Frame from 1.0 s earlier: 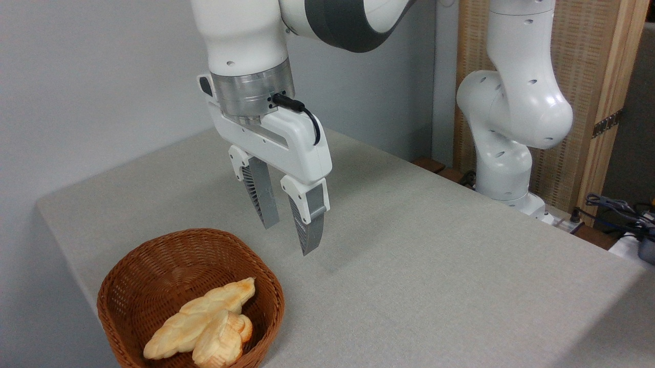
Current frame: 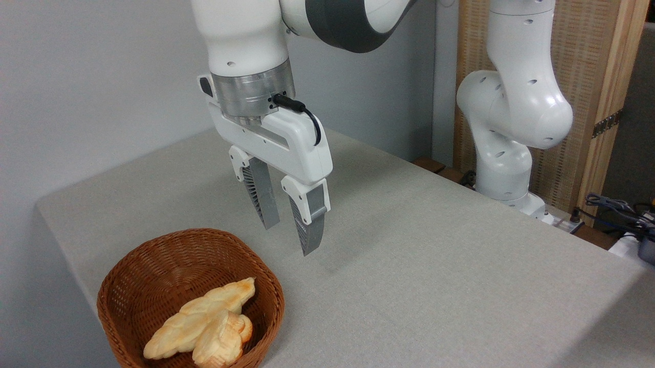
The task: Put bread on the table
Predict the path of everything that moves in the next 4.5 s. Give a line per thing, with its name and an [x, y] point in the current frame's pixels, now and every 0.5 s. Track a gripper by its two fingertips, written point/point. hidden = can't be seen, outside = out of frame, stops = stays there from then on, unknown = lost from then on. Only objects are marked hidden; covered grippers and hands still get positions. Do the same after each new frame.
round bread roll: [222, 340] [222, 340] [222, 340] [222, 340] [223, 340] [227, 337] [243, 317] [288, 251] [316, 247] [345, 267]
robot gripper: [271, 225]/[310, 251] [241, 247]/[277, 277] [218, 292]/[243, 322] [213, 309]/[231, 337] [214, 315]/[227, 340] [218, 315]/[229, 335] [233, 300]/[243, 313] [277, 234]/[295, 247] [292, 227]/[315, 245] [270, 226]/[302, 255]

